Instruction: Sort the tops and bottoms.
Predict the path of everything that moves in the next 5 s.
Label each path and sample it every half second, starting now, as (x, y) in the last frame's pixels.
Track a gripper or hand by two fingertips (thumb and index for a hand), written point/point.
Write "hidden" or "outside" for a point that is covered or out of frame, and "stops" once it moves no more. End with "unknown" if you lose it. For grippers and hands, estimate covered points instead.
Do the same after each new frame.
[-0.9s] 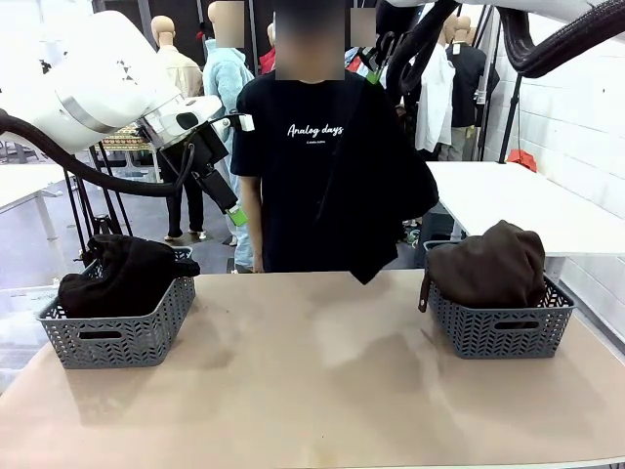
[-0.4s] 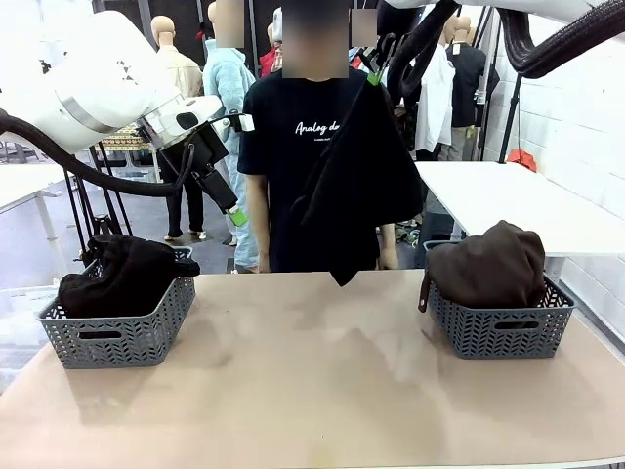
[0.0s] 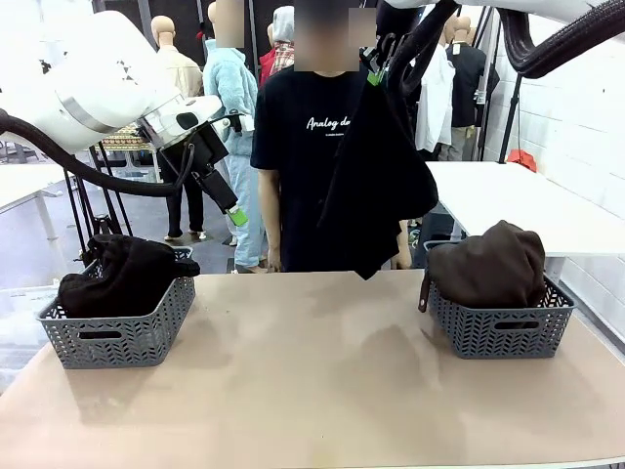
black garment: (377, 185) (356, 185) (354, 186) (356, 187) (365, 186) (364, 186) (400, 171) (467, 146) (467, 154) (468, 160) (486, 178)
hand on the left: (276, 273)/(273, 281) (284, 271)/(281, 279) (290, 270)/(287, 278) (296, 270)/(294, 277) (295, 270)/(293, 277) (293, 271)/(290, 278) (290, 271)/(287, 278) (288, 271)/(285, 278) (289, 271)/(286, 278) (293, 262)/(293, 269) outside
hand on the right: (394, 267)/(403, 275) (412, 260)/(419, 267) (449, 217)/(461, 228) (492, 164)/(509, 181) (487, 164)/(504, 181) (482, 161)/(496, 178) outside outside outside outside outside
robot's right gripper: (374, 81)/(374, 81) (374, 81)/(374, 81) (374, 81)/(374, 81) (374, 81)/(374, 81) (374, 81)/(374, 81) (374, 81)/(374, 81) (400, 56)/(400, 56) (477, 21)/(477, 22) (490, 41)/(489, 41) (488, 40)/(487, 41) (521, 68)/(520, 68)

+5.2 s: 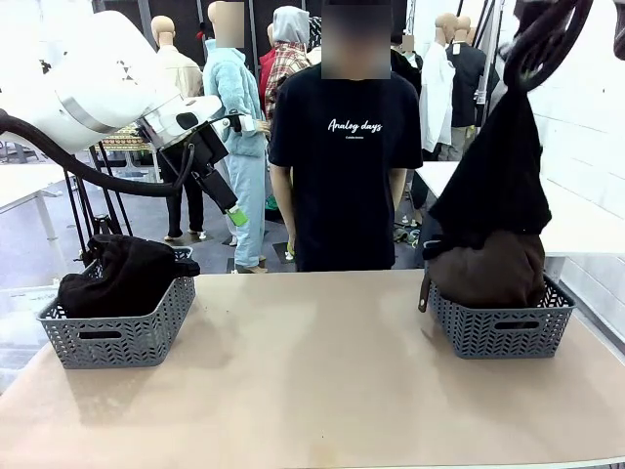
black garment: (495, 186) (498, 228) (498, 231) (498, 235) (499, 243) (499, 246) (500, 245) stops
robot's right gripper: (520, 88)/(519, 88) (516, 183)/(516, 184) (500, 202)/(500, 203) (505, 206)/(504, 206) (504, 250)/(504, 250) (501, 253)/(501, 253) (508, 248)/(495, 249) (518, 243)/(486, 244) (523, 224)/(484, 226) stops

